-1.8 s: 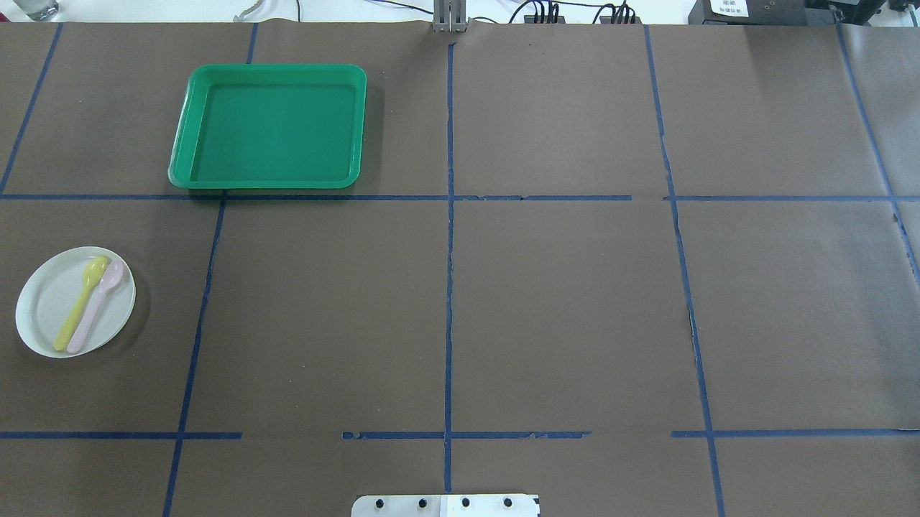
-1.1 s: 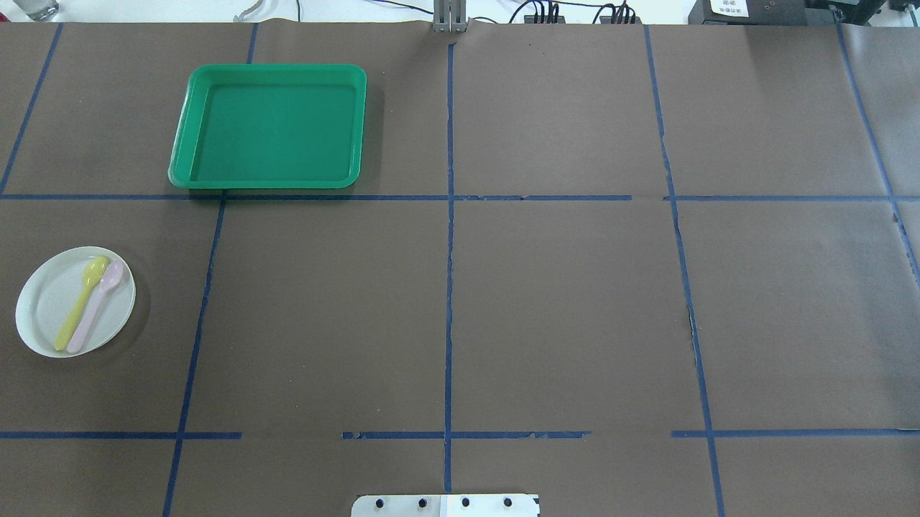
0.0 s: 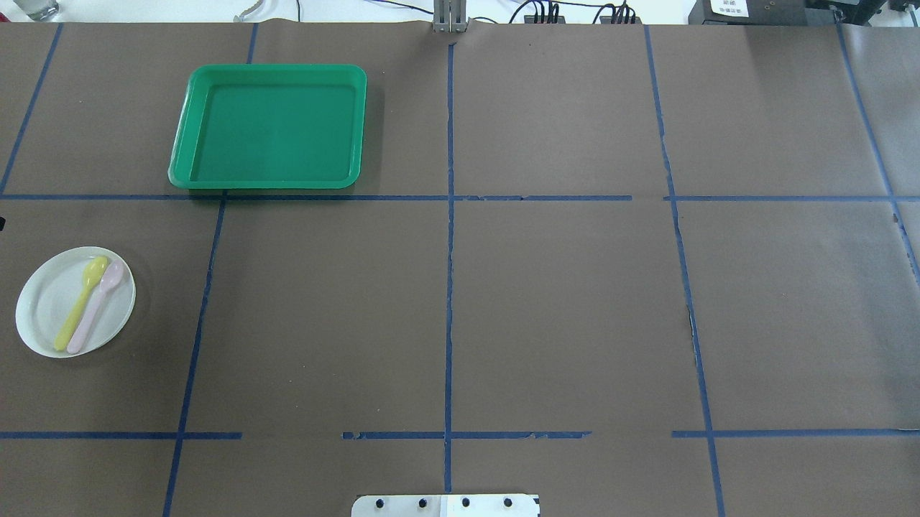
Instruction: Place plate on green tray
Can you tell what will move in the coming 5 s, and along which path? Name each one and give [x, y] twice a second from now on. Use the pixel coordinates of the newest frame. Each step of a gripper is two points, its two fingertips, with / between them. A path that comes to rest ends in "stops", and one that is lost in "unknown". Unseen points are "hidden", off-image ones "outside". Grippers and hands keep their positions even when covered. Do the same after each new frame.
white plate: [75, 302] [75, 302] [75, 302] [75, 302] [75, 302] [77, 301] [86, 299] [98, 281] [118, 220] [156, 161] [198, 119]
yellow plastic spoon: [82, 300] [82, 300] [82, 300] [82, 300] [82, 300] [84, 300] [92, 298] [105, 280] [125, 221] [162, 164] [203, 122]
pink plastic spoon: [96, 304] [96, 304] [96, 304] [96, 304] [96, 304] [99, 304] [109, 301] [125, 281] [144, 219] [181, 159] [220, 118]
robot's left gripper: outside outside/[39, 262] outside/[51, 286] [1, 300]/[49, 294] [6, 302]/[47, 297] [11, 305]/[45, 301] [31, 304]/[32, 304] [44, 291]/[46, 291] [53, 231]/[54, 231] [102, 173]/[103, 172] [146, 135]/[147, 134]

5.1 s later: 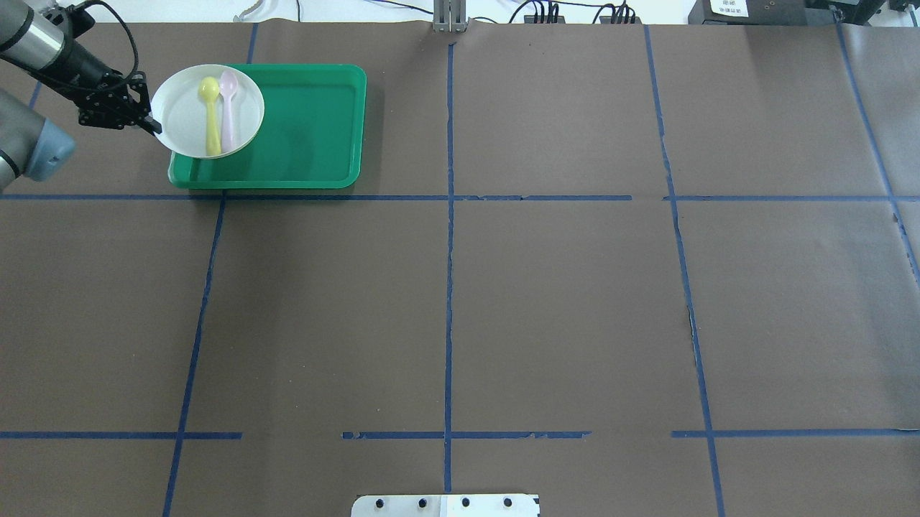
white plate: [207, 111] [234, 116] [262, 122] stops
yellow plastic spoon: [211, 113] [237, 119] [263, 125] stops
pink plastic spoon: [229, 109] [255, 114] [281, 118] stops
robot's left gripper: [157, 133]/[158, 132] [211, 140]/[212, 139] [203, 148]/[223, 134] [130, 160]/[171, 138] [21, 169]/[71, 158] outside outside outside outside outside outside

